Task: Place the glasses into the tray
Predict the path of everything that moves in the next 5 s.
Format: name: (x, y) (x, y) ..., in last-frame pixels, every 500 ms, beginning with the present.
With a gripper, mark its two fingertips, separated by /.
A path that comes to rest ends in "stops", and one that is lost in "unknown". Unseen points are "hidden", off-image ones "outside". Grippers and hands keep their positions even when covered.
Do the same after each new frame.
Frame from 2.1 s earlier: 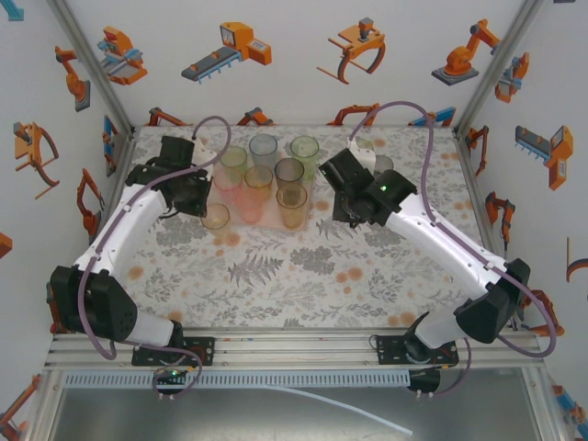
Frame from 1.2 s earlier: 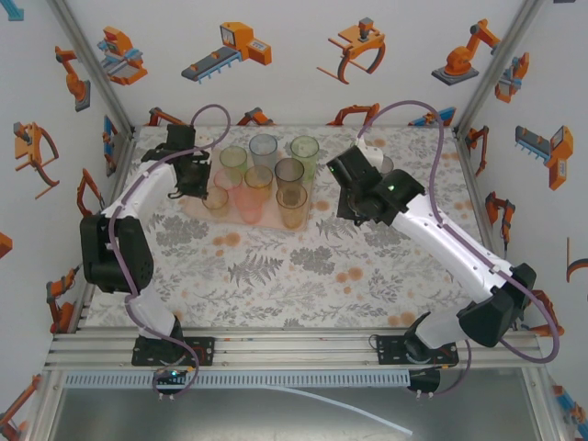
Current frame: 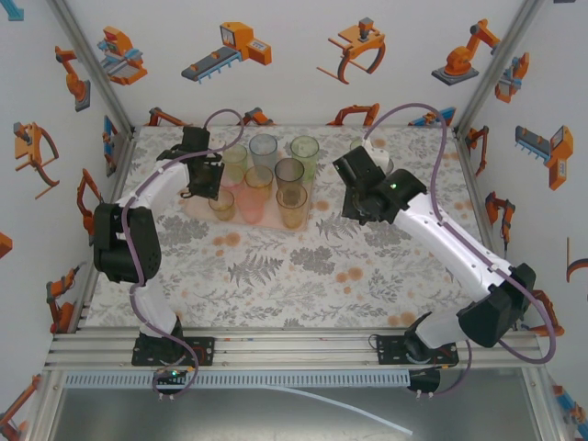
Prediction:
small gray glass: (379, 171) hidden (379, 171) (379, 171) (379, 171) (379, 171) (382, 177) (374, 183) (349, 199) (303, 223) (259, 240)
robot's left gripper: (212, 183)/(221, 185) (200, 176)/(216, 179) (192, 173)/(222, 180) (191, 174)/(222, 184) (191, 177)/(222, 186) (189, 168)/(220, 178) (188, 166)/(220, 176) (190, 165)/(221, 174) (189, 175)/(220, 182) (184, 192)/(216, 196) (163, 202)/(196, 201)
robot's right gripper: (354, 196)/(366, 198) (376, 183)/(390, 186) (395, 153)/(407, 158) (395, 155)/(406, 159) (398, 159)/(400, 160) (400, 160)/(400, 160) (401, 165)/(401, 165) (400, 168)/(400, 168) (365, 178)/(365, 178) (324, 206)/(324, 206) (270, 220)/(270, 220)

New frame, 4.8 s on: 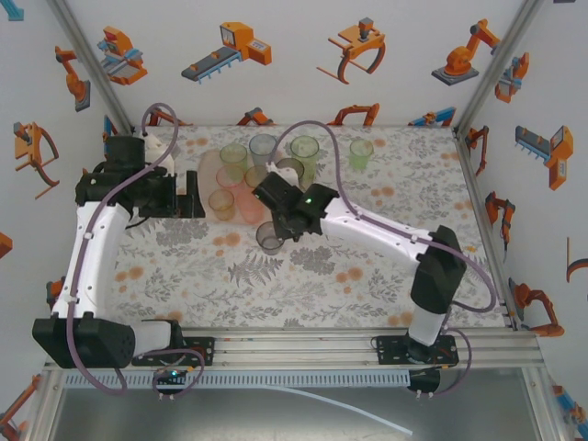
small gray glass: (269, 238) (244, 243) (243, 246) (241, 249) (241, 249) (241, 249) (241, 249) (241, 249) (240, 250) (219, 228) (185, 189)
robot's left gripper: (169, 197)/(202, 198) (167, 206)/(199, 204) (177, 211)/(206, 211) (184, 217)/(213, 223) (181, 214)/(211, 219) (202, 214)/(227, 220) (225, 221)/(239, 228) (232, 228)/(241, 231) (235, 230)/(236, 231) (209, 216)/(210, 216) (171, 171)/(173, 172)
robot's right gripper: (285, 216)/(285, 216) (257, 222)/(257, 222) (254, 226)/(254, 226) (250, 228)/(253, 227) (246, 229)/(256, 226) (280, 182)/(291, 181) (327, 184)/(339, 185) (334, 189)/(345, 190) (337, 187)/(349, 189) (345, 186)/(356, 188) (358, 182)/(369, 185)

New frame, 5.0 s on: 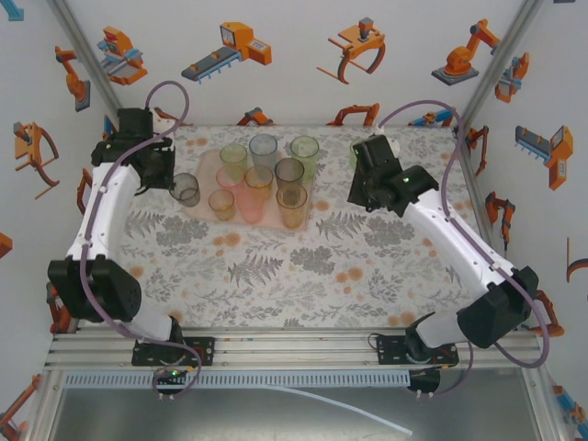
small gray glass: (185, 189) (195, 166) (205, 163) (209, 161) stops
small green glass: (361, 153) (361, 153) (361, 153) (361, 153) (361, 153) (361, 153) (361, 154) (361, 154) (362, 154) (368, 150) (334, 182)
robot's left gripper: (171, 172)/(173, 172) (182, 151)/(183, 151) (193, 144)/(195, 144) (197, 144)/(203, 144) (193, 145)/(206, 145) (176, 126)/(204, 126) (183, 140)/(213, 141) (179, 138)/(210, 141) (177, 141)/(209, 145) (171, 145)/(205, 149) (173, 162)/(207, 166)
robot's right gripper: (358, 182)/(368, 185) (363, 179)/(373, 182) (366, 178)/(378, 182) (367, 180)/(379, 184) (371, 171)/(382, 175) (375, 138)/(386, 141) (374, 134)/(384, 137) (376, 139)/(382, 141) (378, 143)/(378, 143) (386, 138)/(386, 138) (352, 162)/(352, 162)

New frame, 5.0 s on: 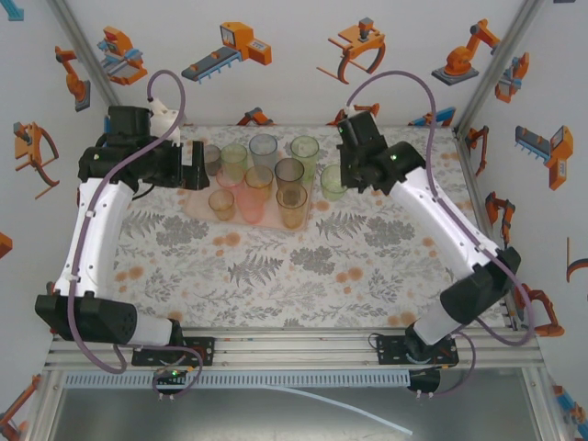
small green glass: (334, 182) (283, 242) (264, 258) (254, 259) (254, 261) (254, 261) (254, 261) (254, 261) (252, 261) (232, 240) (215, 215)
robot's left gripper: (173, 162)/(207, 166) (164, 173)/(197, 174) (153, 176)/(188, 176) (152, 182)/(187, 181) (161, 195)/(194, 193) (201, 221)/(229, 230) (236, 226)/(256, 237) (247, 237)/(256, 242) (249, 243)/(251, 244) (239, 227)/(241, 228) (179, 192)/(181, 192)
robot's right gripper: (351, 163)/(351, 163) (297, 220)/(297, 220) (273, 239)/(273, 239) (263, 239)/(264, 239) (260, 241)/(269, 238) (269, 194)/(281, 192) (344, 186)/(356, 186) (349, 195)/(361, 196) (354, 196)/(366, 197) (359, 196)/(370, 197) (363, 190)/(374, 192)

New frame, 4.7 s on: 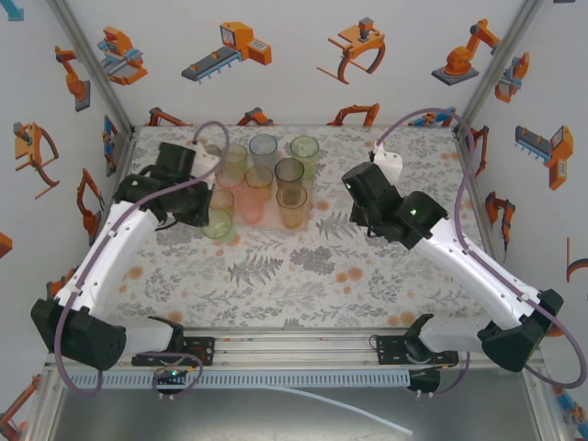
small green glass: (219, 226) (213, 208) (207, 189) (203, 178) stops
robot's left gripper: (210, 207)/(212, 207) (168, 178)/(170, 178) (177, 165)/(179, 165) (194, 163)/(196, 163) (193, 165)/(202, 165) (189, 166)/(206, 166) (157, 151)/(191, 150) (146, 208)/(178, 202) (155, 220)/(184, 215) (158, 217)/(187, 212) (158, 213)/(187, 208)
robot's right gripper: (363, 193)/(374, 195) (364, 189)/(375, 191) (371, 184)/(382, 187) (371, 185)/(382, 188) (368, 184)/(379, 187) (346, 192)/(358, 194) (364, 169)/(396, 178) (396, 190)/(432, 194) (409, 218)/(444, 224) (409, 222)/(441, 228) (404, 202)/(435, 208)

